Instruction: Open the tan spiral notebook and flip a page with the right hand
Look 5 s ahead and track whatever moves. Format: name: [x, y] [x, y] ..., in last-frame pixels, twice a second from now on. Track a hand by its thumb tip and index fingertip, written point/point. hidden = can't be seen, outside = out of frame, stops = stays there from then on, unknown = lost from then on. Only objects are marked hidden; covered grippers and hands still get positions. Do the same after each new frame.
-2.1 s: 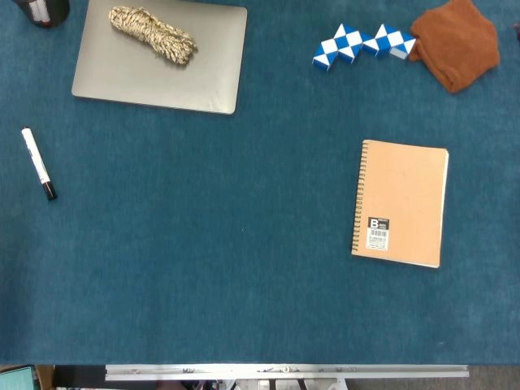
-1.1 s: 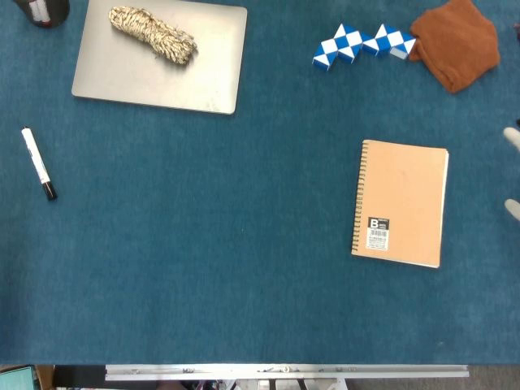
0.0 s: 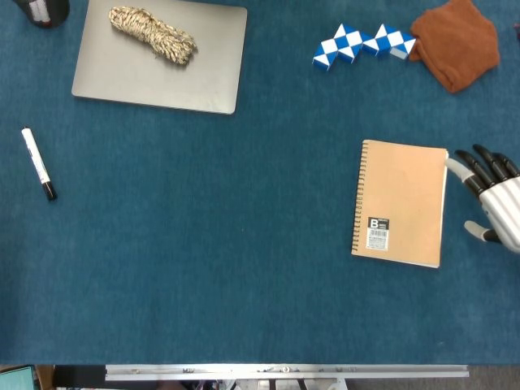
tan spiral notebook: [400, 203] [400, 203] [400, 203] [400, 203] [396, 201] [389, 197] [383, 194] [375, 188] [364, 180] [358, 175] [352, 173]
five-fingered robot hand: [466, 224]/[447, 162] [454, 225]/[436, 163] [445, 225]/[427, 164] [443, 226]/[425, 165] [439, 223]/[422, 160] [433, 218]/[417, 154] [427, 209]/[415, 145] [417, 200]/[412, 134] [398, 184]/[394, 124] [375, 169]/[366, 118] [347, 159]/[335, 115]

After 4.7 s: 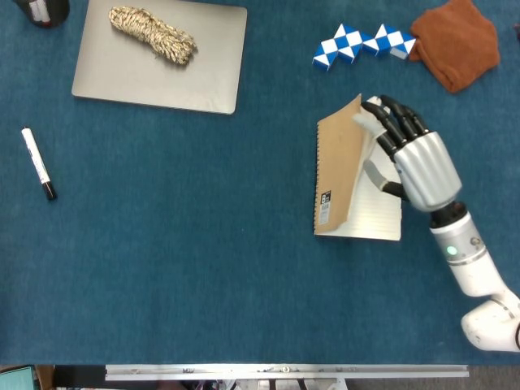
tan spiral notebook: [357, 174] [349, 172] [325, 172] [311, 172] [311, 172] [311, 173] stops
five-fingered robot hand: [366, 163]/[354, 117] [334, 157]/[322, 114] [299, 158]/[283, 117] [288, 164]/[270, 126] [304, 172]/[284, 134] [334, 185]/[311, 147] [364, 200]/[338, 164] [377, 211]/[350, 177] [368, 201]/[343, 164] [351, 195]/[327, 157] [349, 200]/[322, 167]

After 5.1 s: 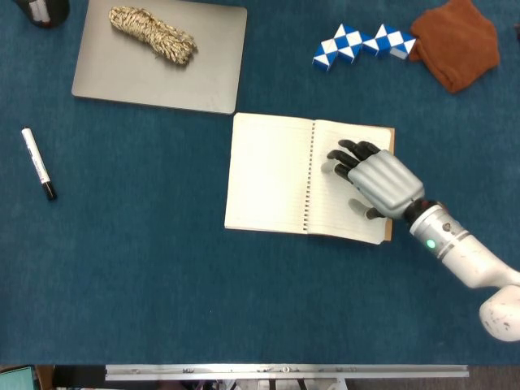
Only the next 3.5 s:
tan spiral notebook: [310, 177] [311, 177] [311, 176] [318, 178] stops
five-fingered robot hand: [351, 202]/[323, 169] [361, 201]/[332, 168] [338, 215]/[306, 183] [351, 227]/[316, 198] [364, 207]/[330, 174] [398, 181]/[370, 140] [456, 166]/[437, 118] [508, 167]/[496, 115]

